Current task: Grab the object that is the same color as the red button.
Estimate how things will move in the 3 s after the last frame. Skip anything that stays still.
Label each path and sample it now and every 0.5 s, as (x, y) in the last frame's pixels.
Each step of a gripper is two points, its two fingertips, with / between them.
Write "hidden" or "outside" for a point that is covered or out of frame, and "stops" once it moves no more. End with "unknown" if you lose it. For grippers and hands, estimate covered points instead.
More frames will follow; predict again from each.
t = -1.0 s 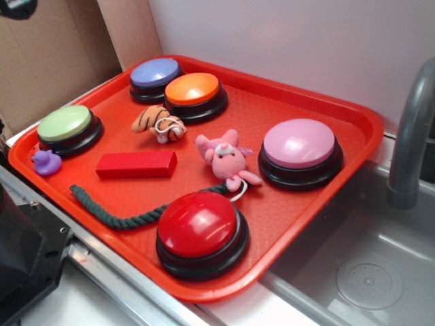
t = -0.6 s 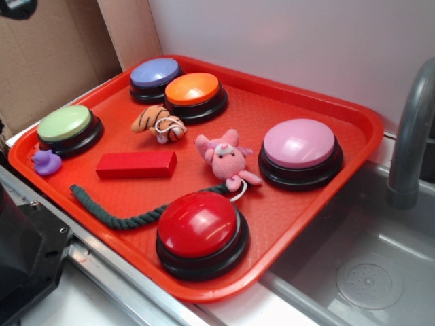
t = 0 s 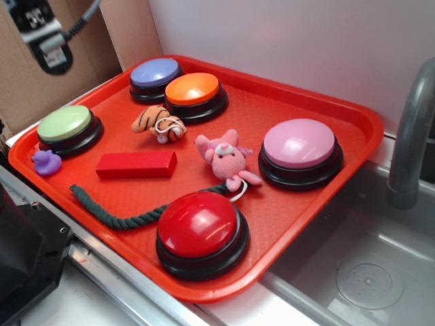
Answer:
red rectangular block: (137, 165) (137, 164) (140, 160) (143, 157) (145, 153) (123, 119) (95, 63)
striped tiger plush toy: (160, 124) (160, 124) (163, 124) (166, 124) (169, 124) (165, 127) (158, 130)
robot's right gripper: (51, 49)/(68, 68) (73, 93)/(82, 119) (102, 138)/(110, 167) (134, 152)/(139, 181) (151, 150)/(151, 171) (129, 121)/(137, 135) (98, 67)/(115, 73)

